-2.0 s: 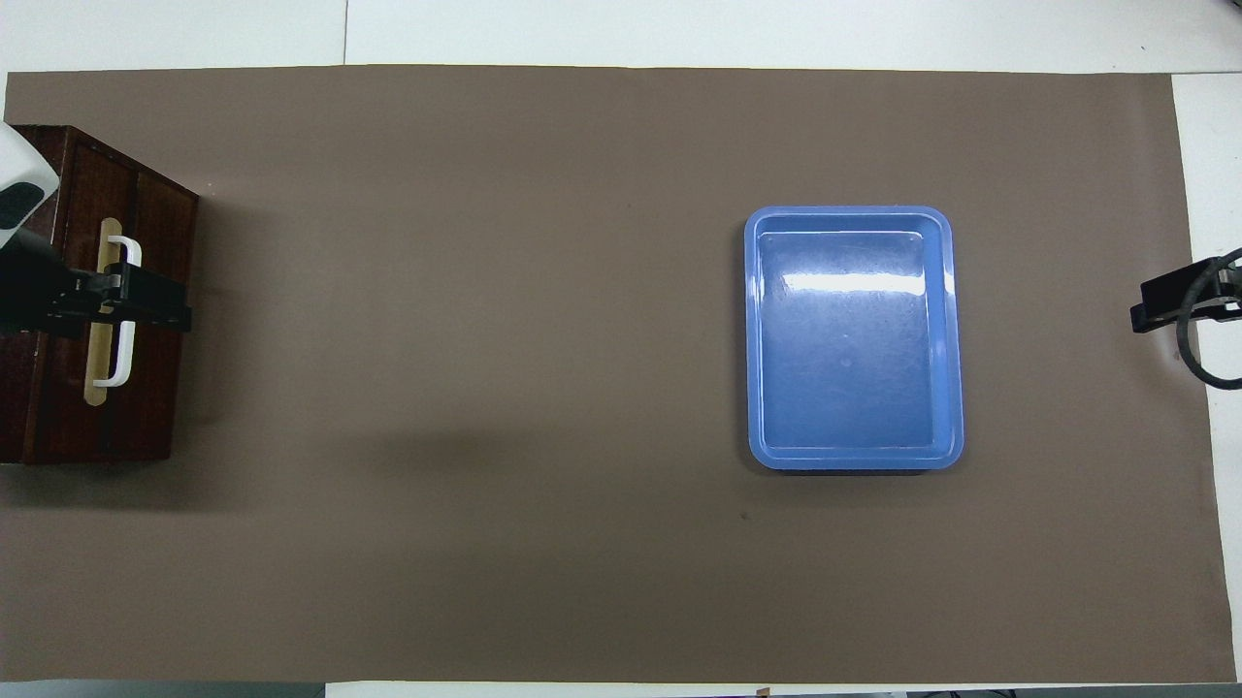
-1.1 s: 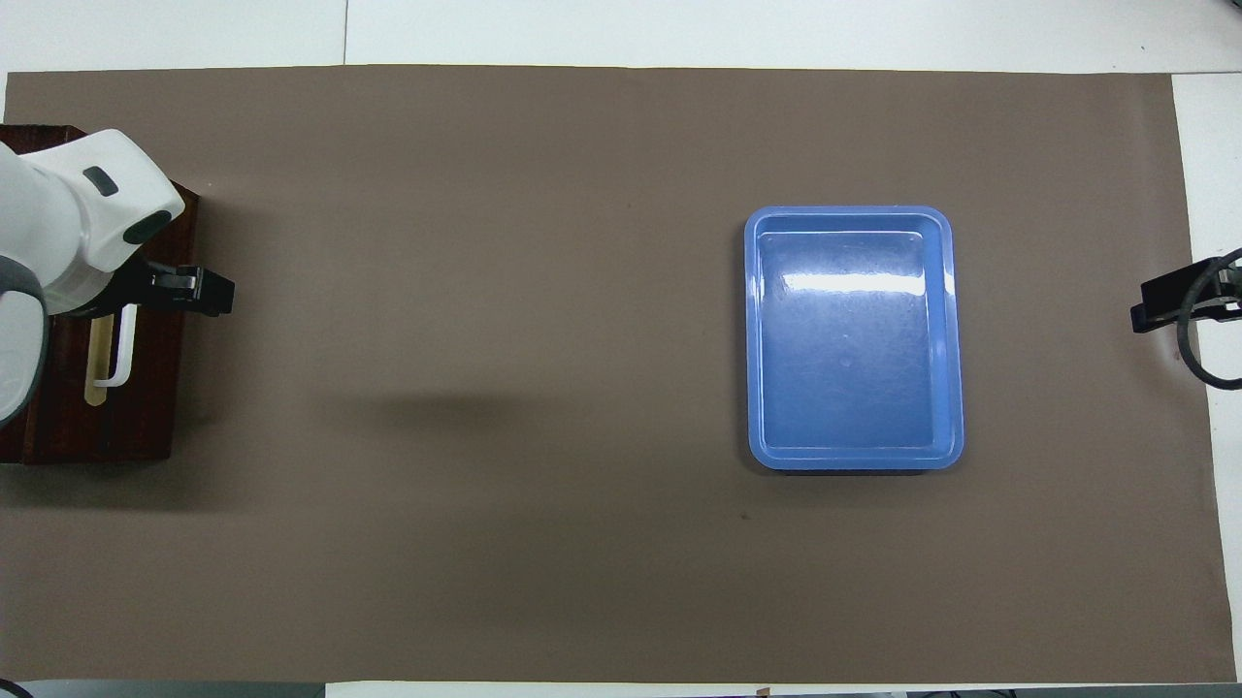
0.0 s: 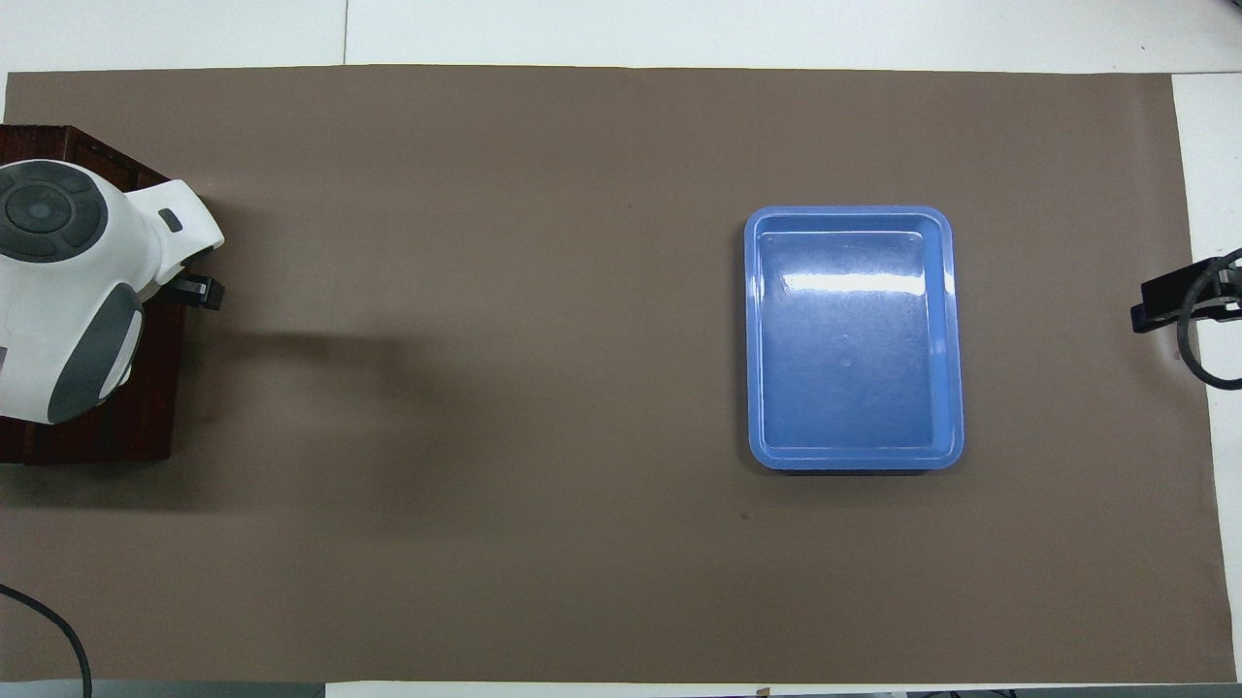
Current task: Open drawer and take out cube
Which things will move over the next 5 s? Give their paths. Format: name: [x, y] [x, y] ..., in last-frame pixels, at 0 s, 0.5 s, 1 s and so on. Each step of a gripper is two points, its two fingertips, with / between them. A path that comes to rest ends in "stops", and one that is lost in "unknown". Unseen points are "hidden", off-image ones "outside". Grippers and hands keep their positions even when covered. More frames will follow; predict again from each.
wooden drawer with white handle: [47, 301] [48, 301] [74, 301] [134, 302] stops
robot's left gripper: [193, 295]/[101, 276] [213, 308]/[126, 291] [251, 308]/[166, 288] [321, 323]/[241, 299] [326, 319]/[243, 299] [280, 270]/[183, 279] [155, 230]/[86, 295] [139, 224]/[114, 305] [127, 232]/[112, 313] [149, 246]/[140, 324] [153, 260]/[148, 311]

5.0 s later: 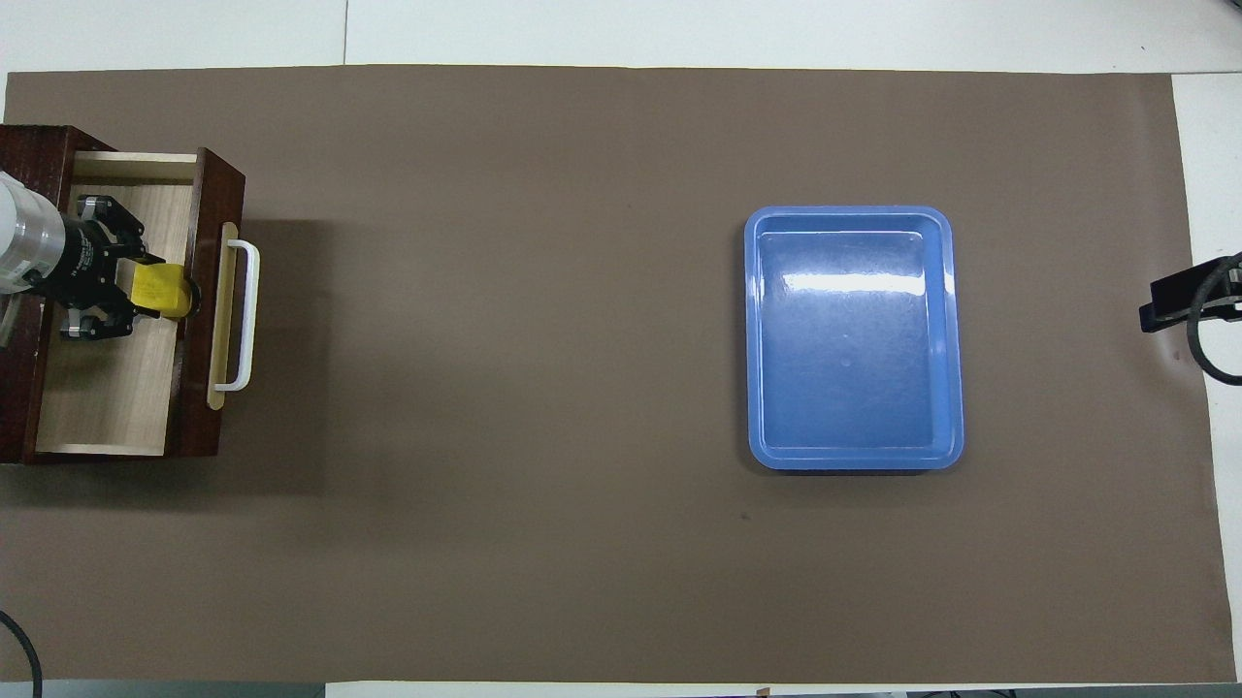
yellow cube: [161, 289] [148, 256] [269, 235] [393, 265] [448, 281] [459, 283] [465, 286] [471, 288] [474, 289] stops
robot's left gripper: [153, 263]/[149, 308] [132, 230]/[131, 278] [240, 201]/[241, 253] [394, 238]/[398, 289] [431, 256]/[438, 304] [441, 258]/[447, 306] [446, 259]/[452, 308] [454, 263]/[460, 311] stops
robot's right gripper: outside/[1152, 318] [1216, 335]/[1113, 313] [1009, 366]/[941, 290] [760, 352]/[736, 260] [584, 371]/[577, 286] [531, 330]/[535, 249] [527, 349]/[519, 270] [510, 330]/[501, 249] [503, 339]/[490, 258] [492, 352]/[476, 271] [492, 350]/[476, 273]

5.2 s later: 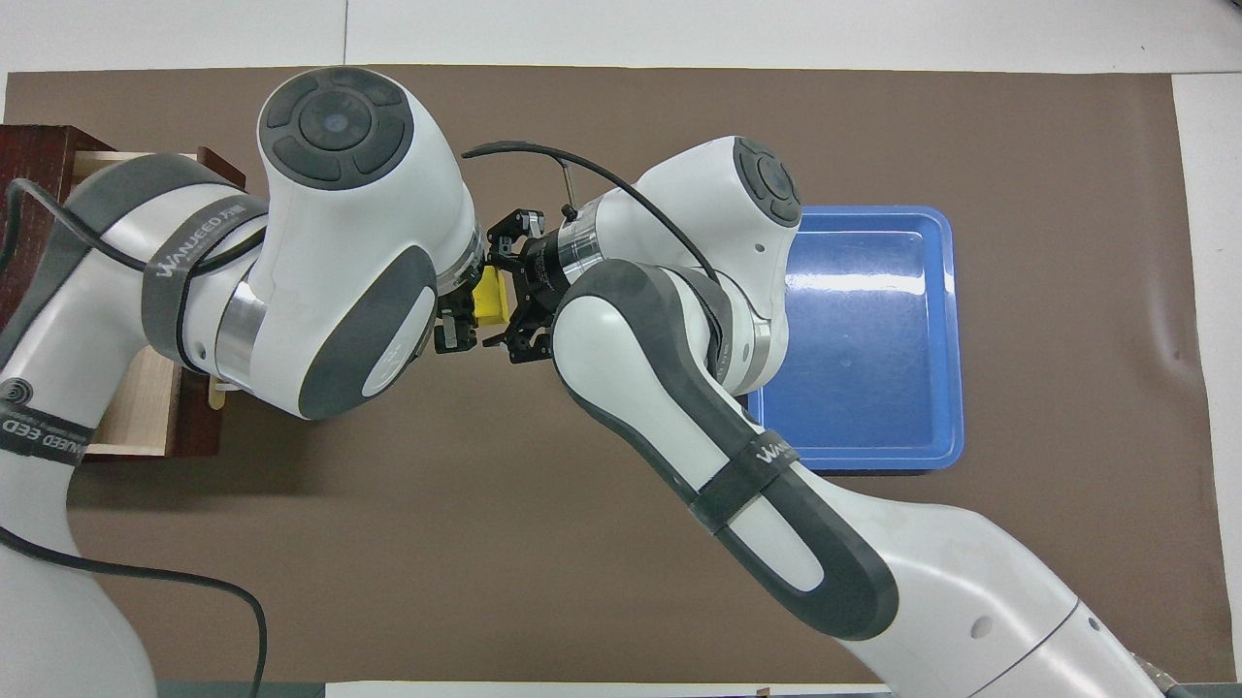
wooden drawer with white handle: [144, 302] [144, 302] [144, 302] [144, 302] [144, 302] [144, 302] [144, 302] [131, 304] [79, 301] [47, 301] [47, 301]
yellow cube: [483, 295] [487, 296] [487, 293] [495, 287] [615, 232] [740, 213] [822, 229] [809, 249] [795, 264] [784, 266] [784, 267]
robot's left gripper: [461, 270]/[465, 318] [465, 272]/[470, 319] [466, 268]/[471, 316] [458, 238]/[469, 324] [413, 226]/[420, 310] [332, 231]/[330, 310] [253, 239]/[247, 316] [209, 242]/[197, 319] [139, 242]/[127, 320] [85, 247]/[74, 326] [85, 247]/[73, 326]
robot's right gripper: [491, 340]/[478, 274] [492, 325]/[483, 276] [493, 321]/[484, 272] [495, 323]/[486, 275] [622, 252]/[617, 204] [772, 223]/[768, 177] [823, 253]/[817, 211] [807, 269]/[801, 229] [798, 287]/[792, 249] [783, 288]/[777, 249] [784, 291]/[777, 250]

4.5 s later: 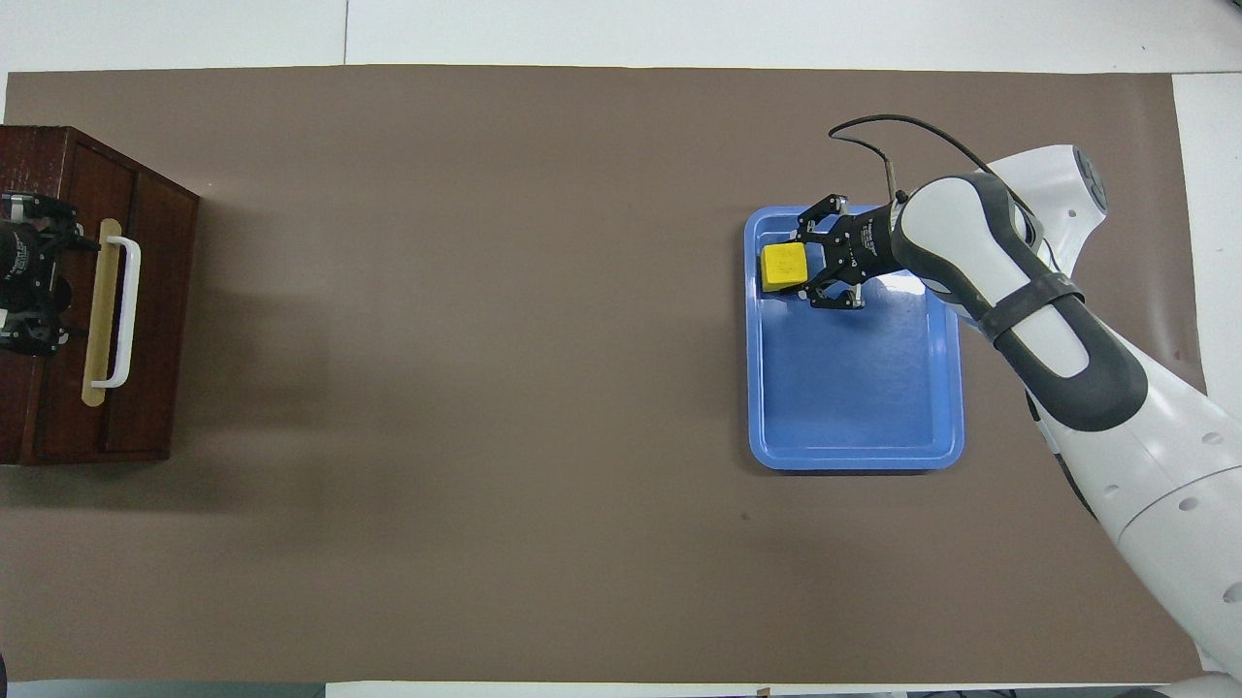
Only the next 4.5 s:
robot's left gripper: [85, 247]/[74, 326] [86, 246]/[74, 326] [121, 194]/[104, 281] [163, 230]/[99, 304] [173, 291]/[73, 325] [192, 319]/[89, 333] [195, 311]/[90, 327] [202, 309]/[100, 314] [206, 327]/[105, 326] [204, 338]/[103, 338]
robot's right gripper: [783, 288]/[777, 250] [784, 292]/[777, 250] [790, 296]/[782, 246] [815, 294]/[803, 240] [907, 304]/[876, 219] [1124, 315]/[1031, 263] [1213, 295]/[1101, 294] [1203, 316]/[1099, 323] [1221, 327]/[1116, 333] [1216, 326]/[1110, 326]

